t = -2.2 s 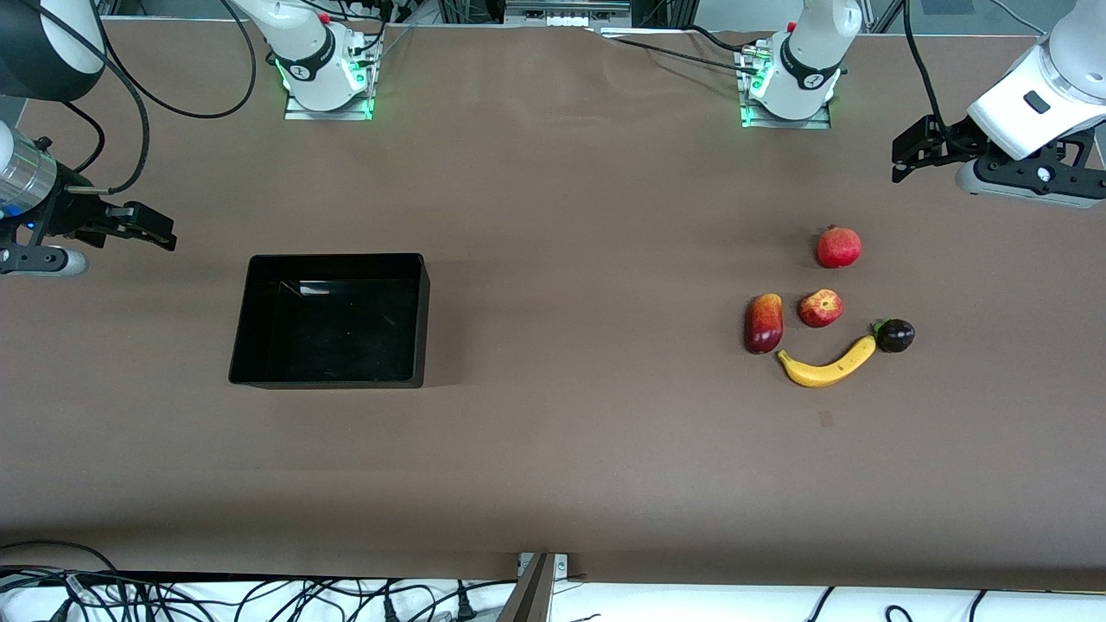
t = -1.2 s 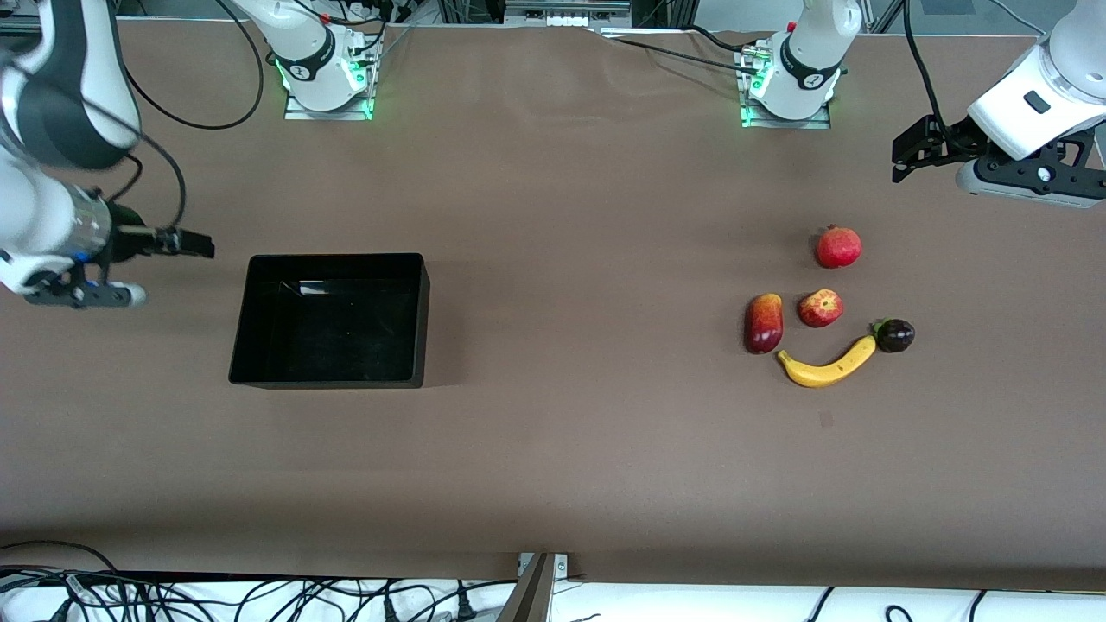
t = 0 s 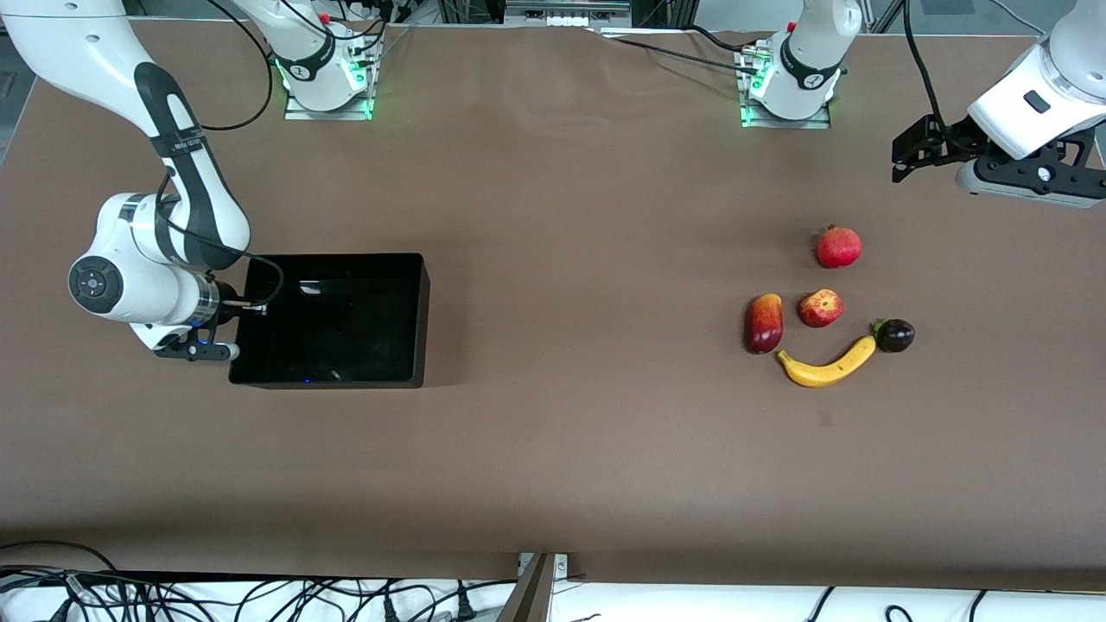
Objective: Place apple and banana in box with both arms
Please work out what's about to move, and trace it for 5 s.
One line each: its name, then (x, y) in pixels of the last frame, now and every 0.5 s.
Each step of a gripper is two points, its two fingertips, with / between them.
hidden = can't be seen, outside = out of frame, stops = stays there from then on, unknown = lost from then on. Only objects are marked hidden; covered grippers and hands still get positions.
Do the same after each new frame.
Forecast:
black box: (330, 320) (358, 335) (501, 309) (602, 288) (643, 280) stops
robot's left gripper: (897, 176)/(968, 188) (897, 176)/(968, 188) (897, 176)/(967, 188) (897, 177)/(968, 188) (897, 177)/(968, 188) (896, 177)/(967, 188) (891, 176)/(962, 188) (857, 191)/(924, 206) (820, 247)/(878, 261) (816, 278)/(864, 288) (807, 291)/(853, 305)
robot's right gripper: (254, 310)/(264, 310) (270, 320)/(272, 320) (426, 307)/(428, 307) (546, 272)/(547, 272) (552, 279)/(570, 277) (438, 278)/(494, 273) (233, 294)/(295, 296) (141, 301)/(202, 307) (122, 288)/(184, 289) (103, 225)/(167, 227) (96, 225)/(160, 227)

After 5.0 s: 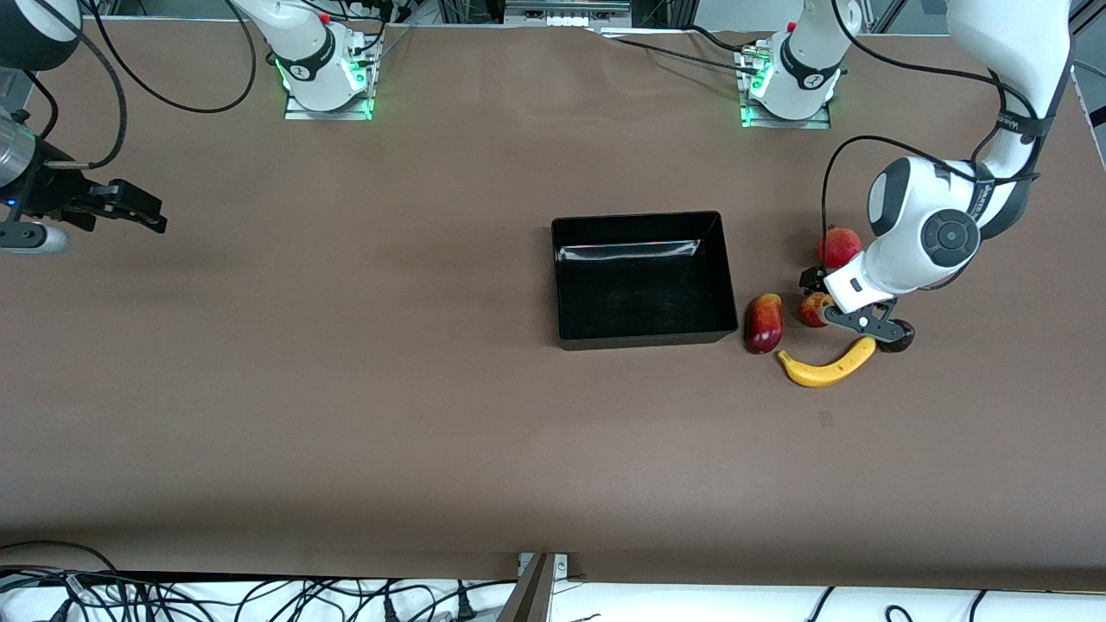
red-yellow apple: (821, 308) (821, 308) (821, 308) (797, 293) hidden hidden hidden hidden (588, 287) stops
robot's left gripper: (807, 291)/(853, 305) (802, 297)/(844, 315) (805, 297)/(836, 311) (786, 280)/(821, 296) (644, 244)/(681, 253) (578, 281)/(613, 283) (568, 277)/(601, 280) (594, 291)/(640, 294) (743, 319)/(788, 340) (809, 345)/(842, 382) (814, 350)/(844, 388)

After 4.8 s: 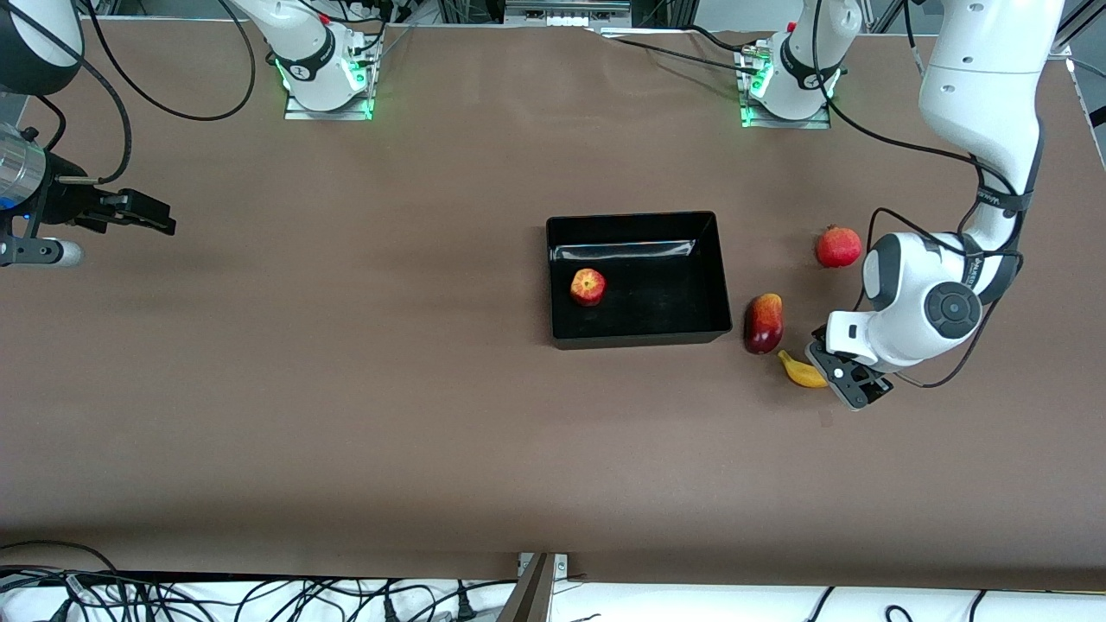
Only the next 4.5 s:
yellow banana: (828, 366) (828, 361) (828, 352) (725, 309) (662, 283) stops
robot's left gripper: (817, 351)/(848, 390) (818, 357)/(835, 379) (826, 350)/(837, 363) (737, 302)/(750, 315) (670, 276)/(683, 288) (668, 284)/(681, 295) (663, 285)/(682, 302) (686, 277)/(726, 308) (821, 226)/(878, 249) (872, 200)/(936, 211)

